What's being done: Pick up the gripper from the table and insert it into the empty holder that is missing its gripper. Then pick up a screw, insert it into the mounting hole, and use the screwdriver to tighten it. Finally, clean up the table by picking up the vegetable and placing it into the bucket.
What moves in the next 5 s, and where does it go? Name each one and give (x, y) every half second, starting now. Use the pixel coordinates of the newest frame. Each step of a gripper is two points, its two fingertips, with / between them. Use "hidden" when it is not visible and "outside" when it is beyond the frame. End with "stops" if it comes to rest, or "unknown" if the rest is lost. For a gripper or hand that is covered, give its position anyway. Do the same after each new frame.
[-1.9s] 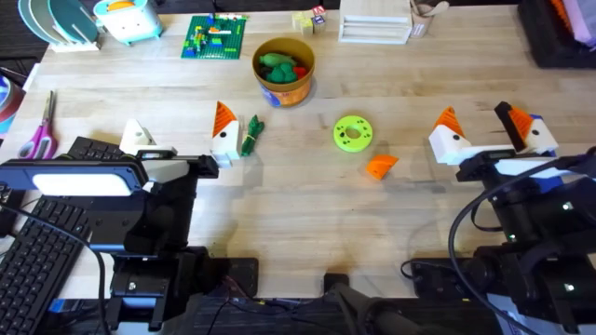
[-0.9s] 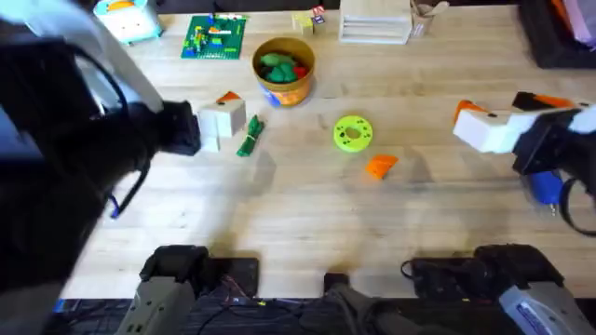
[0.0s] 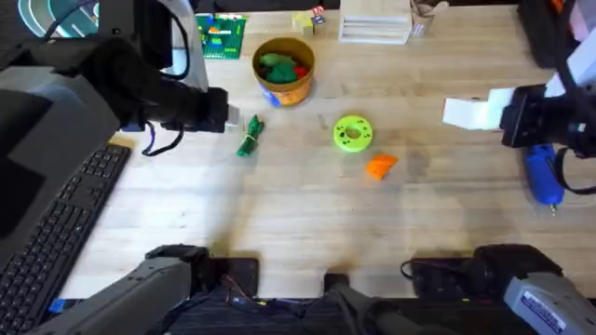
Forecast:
left gripper: (171, 121)/(233, 118) (240, 88)/(304, 114) (253, 80)/(319, 110) (259, 52)/(329, 82) (238, 45)/(326, 86) (235, 86)/(319, 127) (238, 117)/(314, 156) (239, 117)/(315, 157) (240, 118)/(316, 158) (260, 130)/(327, 181) (272, 138)/(334, 195)
right gripper: (452, 106)/(510, 102) (448, 136)/(507, 132) (447, 161)/(505, 157) (447, 166)/(505, 162) (447, 166)/(505, 162) (447, 166)/(505, 162) (447, 166)/(505, 162) (448, 166)/(505, 162) (448, 166)/(506, 162) (432, 159)/(486, 155) (404, 163)/(452, 153)

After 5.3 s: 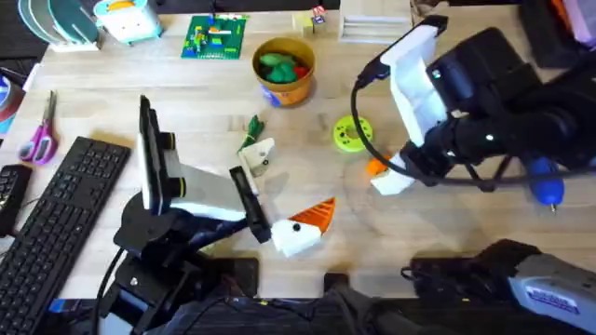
orange gripper finger piece: (381, 167) (382, 165) (365, 162) (334, 157) (304, 153) (291, 146) (282, 144) (270, 145) (269, 149) (270, 151) (273, 154)
left gripper: (273, 139)/(334, 196) (274, 139)/(335, 196) (274, 139)/(335, 196) (274, 139)/(335, 196) (274, 139)/(335, 195) (269, 136)/(333, 190) (265, 133)/(330, 183) (259, 131)/(326, 176) (263, 133)/(329, 182) (266, 134)/(331, 186) (283, 142)/(333, 193)
right gripper: (377, 177)/(417, 156) (381, 170)/(403, 158) (365, 162)/(380, 158) (335, 154)/(350, 156) (306, 145)/(321, 155) (294, 137)/(307, 149) (284, 136)/(298, 148) (271, 135)/(285, 147) (268, 139)/(280, 150) (268, 141)/(280, 152) (271, 141)/(285, 152)

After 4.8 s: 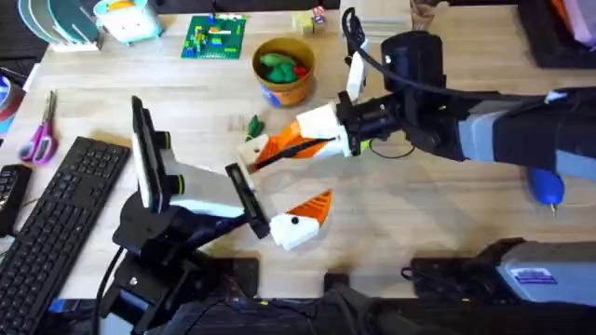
orange gripper finger piece: (270, 152) (278, 157) (287, 163) stops
left gripper: (267, 135)/(332, 188) (307, 152)/(335, 201) (316, 161)/(339, 215) stops
right gripper: (268, 141)/(280, 154) (276, 141)/(292, 149) (277, 136)/(288, 149) (291, 104)/(307, 116) (329, 117)/(348, 118) (337, 137)/(355, 133) (335, 140)/(352, 132) (337, 138)/(349, 132) (340, 137)/(346, 133) (344, 131)/(349, 128) (350, 107)/(354, 104)

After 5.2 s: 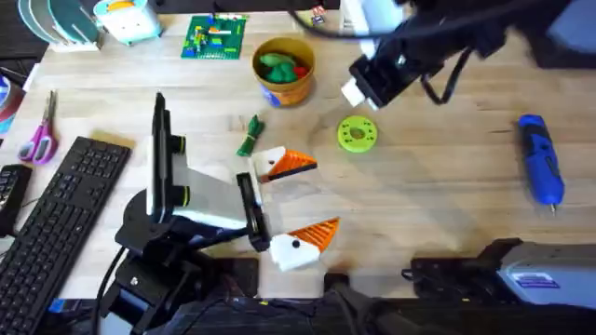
orange gripper finger piece: (289, 164) (289, 164) (289, 164) (289, 164) hidden hidden hidden hidden (300, 189) stops
left gripper: (318, 163)/(340, 217) (318, 163)/(340, 217) (318, 163)/(340, 217) (318, 163)/(340, 217) (318, 165)/(340, 219) (318, 165)/(340, 219) (318, 165)/(340, 219) (319, 168)/(338, 215) (326, 185)/(330, 196) stops
right gripper: (352, 97)/(357, 94) (323, 121)/(328, 118) (294, 145)/(299, 142) (271, 164)/(276, 161) (269, 163)/(275, 160) (269, 164)/(275, 161) (265, 168)/(281, 157) (268, 171)/(307, 137) (325, 128)/(374, 76) (362, 117)/(413, 62) (421, 122)/(477, 87)

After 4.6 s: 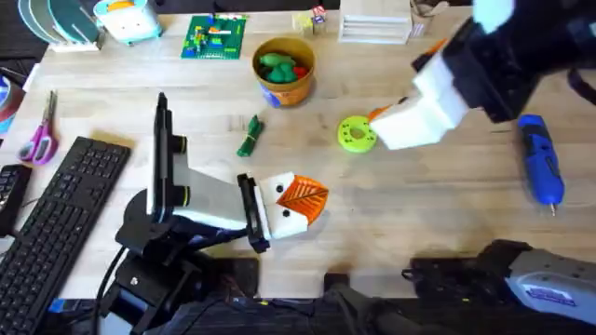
right gripper: (368, 116)/(419, 61) (435, 123)/(492, 94) (502, 130)/(565, 127) (517, 149)/(578, 146) (506, 151)/(565, 148) (501, 145)/(557, 143) (502, 143)/(551, 143) (499, 143)/(551, 144) (502, 145)/(549, 145) (508, 143)/(544, 147) (511, 139)/(544, 143)

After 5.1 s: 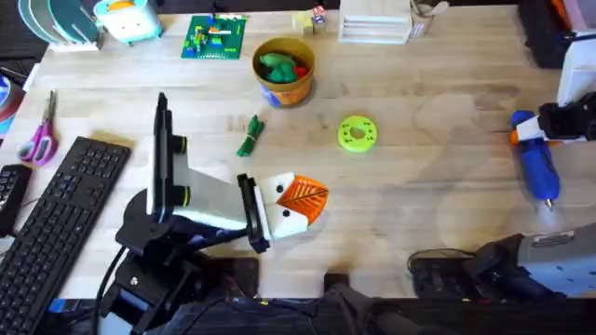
blue electric screwdriver: (535, 157) (568, 107) (594, 54) (520, 2) (407, 42) (310, 75) (290, 81) (284, 89) (285, 80) (286, 72) (287, 67)
right gripper: (511, 138)/(544, 142) (556, 84)/(585, 91) outside outside outside (285, 69)/(329, 31) (264, 79)/(302, 43) (260, 85)/(297, 49) (260, 74)/(299, 37) (260, 63)/(301, 26) (260, 56)/(303, 19)

